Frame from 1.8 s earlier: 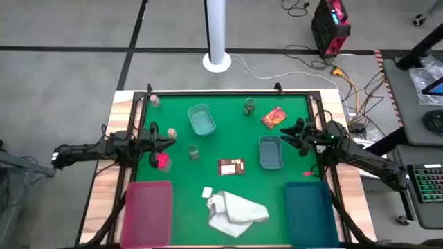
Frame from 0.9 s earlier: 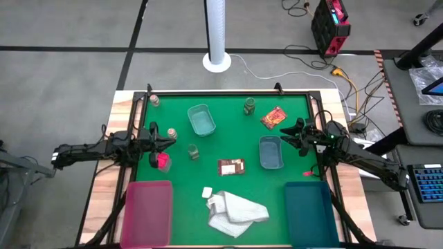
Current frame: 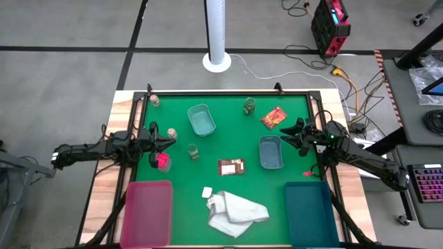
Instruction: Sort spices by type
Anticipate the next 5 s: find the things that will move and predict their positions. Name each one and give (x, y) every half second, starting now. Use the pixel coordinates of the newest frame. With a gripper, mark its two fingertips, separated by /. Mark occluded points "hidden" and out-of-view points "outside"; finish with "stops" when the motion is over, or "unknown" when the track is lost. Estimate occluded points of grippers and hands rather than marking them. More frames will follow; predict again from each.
robot's left gripper: (176, 141)/(176, 141) (176, 141)/(176, 141) (176, 141)/(176, 141) (176, 141)/(176, 141) (176, 141)/(176, 141) (156, 118)/(156, 118) (152, 110)/(152, 110) (168, 111)/(168, 111) (177, 121)/(177, 121) (185, 113)/(185, 113) (189, 108)/(189, 108)
robot's right gripper: (278, 138)/(278, 132) (278, 138)/(278, 132) (278, 138)/(278, 132) (278, 137)/(278, 132) (285, 125)/(282, 123) (274, 105)/(276, 104) (259, 101)/(264, 98) (248, 94)/(254, 91) (244, 95)/(250, 92) (250, 96)/(257, 94) (254, 97)/(261, 95)

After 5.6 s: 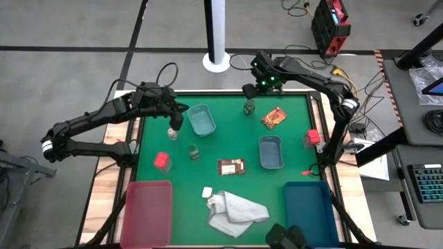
glass jar of green herbs: (249, 106) (248, 106) (249, 105) (251, 105) (251, 104) (251, 104) (251, 104) (251, 102) (258, 111) (267, 125) (272, 140)
robot's left gripper: (189, 107)/(189, 107) (189, 107)/(189, 107) (189, 107)/(189, 107) (189, 107)/(189, 107) (189, 107)/(189, 107) (191, 108)/(191, 108) (192, 107)/(192, 107) (193, 106)/(193, 106) (199, 94)/(200, 95) (205, 92)/(207, 96) (207, 89)/(209, 93)
robot's right gripper: (249, 96)/(257, 93) (245, 104)/(256, 100) (247, 101)/(257, 97) (248, 99)/(258, 95) (248, 93)/(257, 90) (247, 99)/(257, 95) (247, 104)/(255, 100) (248, 103)/(255, 100) (245, 96)/(251, 94) (270, 124)/(279, 123) (275, 141)/(284, 140)

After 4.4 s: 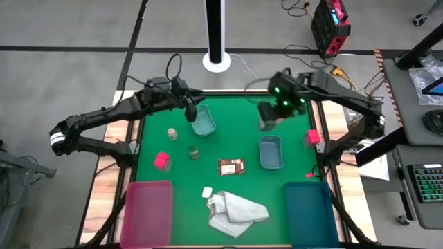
glass jar of green herbs: (267, 123) (271, 138) (272, 145) (271, 145) stops
robot's left gripper: (204, 92)/(206, 96) (207, 89)/(210, 94) (204, 88)/(207, 93) (201, 89)/(203, 94) (200, 90)/(203, 95) (199, 90)/(202, 95) (192, 90)/(195, 95) (175, 85)/(176, 87) (175, 85)/(176, 86) (180, 84)/(181, 86) (180, 84)/(181, 85)
robot's right gripper: (267, 121)/(275, 120) (277, 140)/(286, 139) (269, 144)/(277, 144) (267, 145)/(276, 145) (271, 145)/(282, 144) (277, 136)/(283, 132) (274, 139)/(274, 139) (277, 133)/(277, 133) (282, 137)/(282, 137) (278, 135)/(278, 135) (279, 143)/(279, 143)

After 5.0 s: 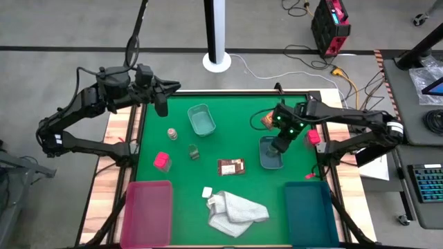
robot's right gripper: (279, 143)/(279, 143) (279, 135)/(279, 135) (272, 147)/(272, 147) (269, 145)/(270, 145) (270, 142)/(270, 142) (275, 133)/(275, 133) (280, 143)/(280, 143) (274, 149)/(274, 149) (268, 147)/(268, 147) (265, 143)/(265, 143) (266, 136)/(266, 136)

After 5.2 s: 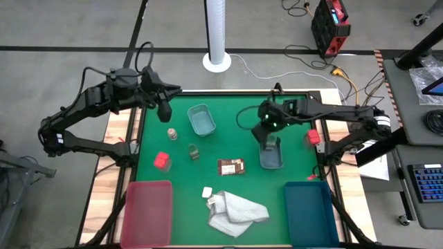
robot's left gripper: (181, 89)/(182, 90) (178, 105)/(179, 107) (175, 119)/(177, 119) (169, 129)/(171, 131) (166, 127)/(172, 131) (167, 127)/(176, 132) (168, 131)/(176, 136) (168, 133)/(173, 136) (178, 111)/(183, 115) (192, 104)/(196, 109) (195, 109)/(198, 114)
robot's right gripper: (261, 126)/(261, 126) (254, 99)/(254, 99) (260, 90)/(260, 90) (260, 90)/(260, 90) (261, 89)/(261, 89) (261, 91)/(261, 91) (261, 91)/(261, 91) (261, 90)/(261, 90) (265, 88)/(265, 88) (266, 90)/(266, 90) (267, 91)/(267, 91)

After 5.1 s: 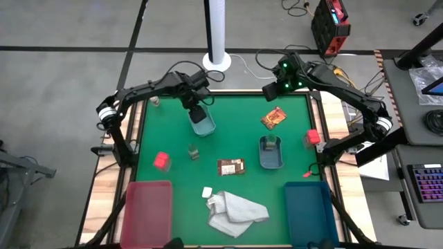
robot's left gripper: (195, 109)/(198, 114) (199, 106)/(201, 112) (195, 111)/(198, 116) (197, 109)/(200, 114) (196, 111)/(199, 116) (196, 113)/(199, 119) (196, 113)/(200, 119) (197, 113)/(200, 118) (196, 110)/(199, 115) (198, 107)/(199, 112) (192, 99)/(194, 104)
robot's right gripper: (268, 91)/(268, 91) (268, 91)/(268, 91) (268, 92)/(268, 92) (268, 92)/(268, 92) (268, 92)/(268, 92) (268, 93)/(268, 93) (268, 93)/(268, 93) (269, 93)/(269, 93) (269, 94)/(269, 93) (271, 96)/(271, 96) (289, 120)/(290, 120)

